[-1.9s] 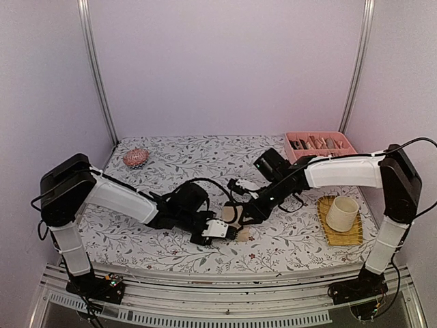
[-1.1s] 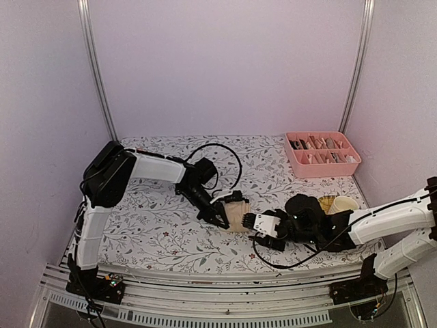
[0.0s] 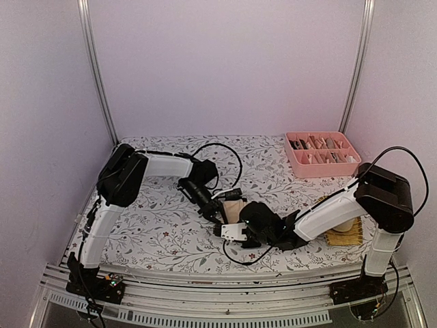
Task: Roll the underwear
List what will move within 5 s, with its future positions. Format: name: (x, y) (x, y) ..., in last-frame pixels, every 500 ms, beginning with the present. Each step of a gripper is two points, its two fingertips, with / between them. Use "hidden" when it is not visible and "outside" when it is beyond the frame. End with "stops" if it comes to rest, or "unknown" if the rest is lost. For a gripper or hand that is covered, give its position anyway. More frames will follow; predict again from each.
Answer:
beige underwear: (235, 215) (229, 219) (223, 222) (228, 225) (231, 227) (232, 228) (238, 227) (240, 226) (239, 225) (238, 224) (236, 223)
robot's left gripper: (226, 226)/(226, 226) (220, 208)/(216, 222) (204, 206)/(200, 229) (211, 221)/(207, 246) (217, 227)/(214, 244) (220, 236)/(220, 237) (226, 236)/(226, 237) (228, 233)/(228, 234) (228, 233)/(228, 233) (228, 233)/(228, 234) (226, 230)/(225, 235)
robot's right gripper: (236, 228)/(236, 226) (231, 231)/(231, 230) (228, 231)/(229, 229) (227, 232)/(228, 231) (229, 238)/(229, 237) (229, 237)/(230, 237) (242, 235)/(245, 228) (255, 238)/(259, 223) (247, 248)/(249, 231) (239, 239)/(239, 227) (237, 234)/(238, 230)

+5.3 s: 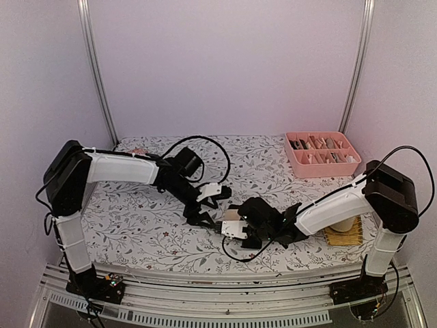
beige underwear: (234, 221) (232, 223) (234, 227) (237, 229) (237, 230) (240, 230) (247, 231) (246, 227) (245, 225) (242, 225) (239, 224)
robot's left gripper: (217, 208)/(214, 227) (207, 206)/(205, 228) (221, 218)/(217, 237) (228, 228)/(224, 244) (229, 233)/(228, 235) (230, 233)/(230, 234) (236, 233)/(235, 235) (236, 231)/(236, 232) stops
robot's right gripper: (236, 234)/(237, 231) (235, 231)/(236, 228) (235, 236)/(235, 234) (236, 237)/(236, 236) (236, 237)/(237, 236) (247, 232)/(251, 225) (266, 235)/(271, 222) (259, 242)/(263, 227) (242, 240)/(245, 227) (242, 237)/(244, 226) (241, 233)/(242, 226)

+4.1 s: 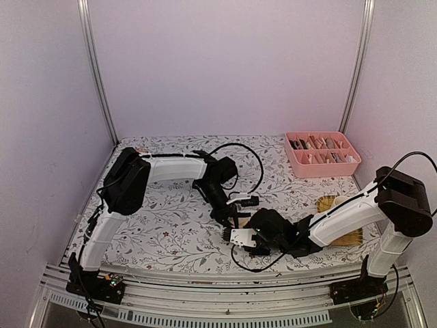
beige underwear: (244, 225) (241, 225) (238, 224) (234, 224) (231, 225) (228, 232) stops
robot's left gripper: (236, 230)/(236, 231) (235, 231)/(234, 231) (233, 229)/(233, 231) (217, 207)/(215, 223) (207, 199)/(204, 221) (221, 209)/(217, 230) (223, 219)/(219, 234) (223, 228)/(222, 233) (224, 229)/(223, 230) stops
robot's right gripper: (243, 241)/(245, 228) (242, 235)/(244, 225) (241, 232)/(242, 227) (236, 231)/(237, 227) (232, 227)/(233, 225) (228, 235)/(229, 234) (227, 236)/(229, 235) (227, 235)/(229, 234) (229, 233)/(234, 229) (232, 226)/(238, 221) (231, 228)/(237, 223)

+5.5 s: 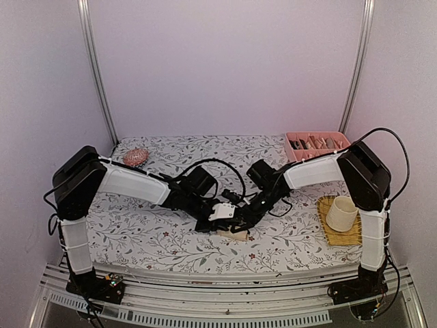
beige underwear: (233, 234) (233, 233) (237, 223) (259, 179) (287, 144) (298, 145) (302, 159) hidden hidden (302, 161) (301, 161)
robot's left gripper: (227, 228)/(227, 229) (227, 225)/(226, 230) (213, 184)/(214, 213) (186, 176)/(193, 204) (187, 189)/(195, 213) (191, 192)/(197, 217) (190, 188)/(197, 214) (190, 188)/(197, 214) (191, 189)/(197, 215) (191, 189)/(197, 215) (187, 185)/(195, 211)
robot's right gripper: (232, 232)/(235, 229) (234, 230)/(235, 229) (239, 222)/(240, 221) (260, 177)/(261, 176) (285, 122)/(286, 122) (303, 147)/(305, 147) (299, 155)/(300, 155) (299, 161)/(300, 161) (299, 164)/(301, 164) (294, 154)/(307, 155) (290, 142)/(313, 142)

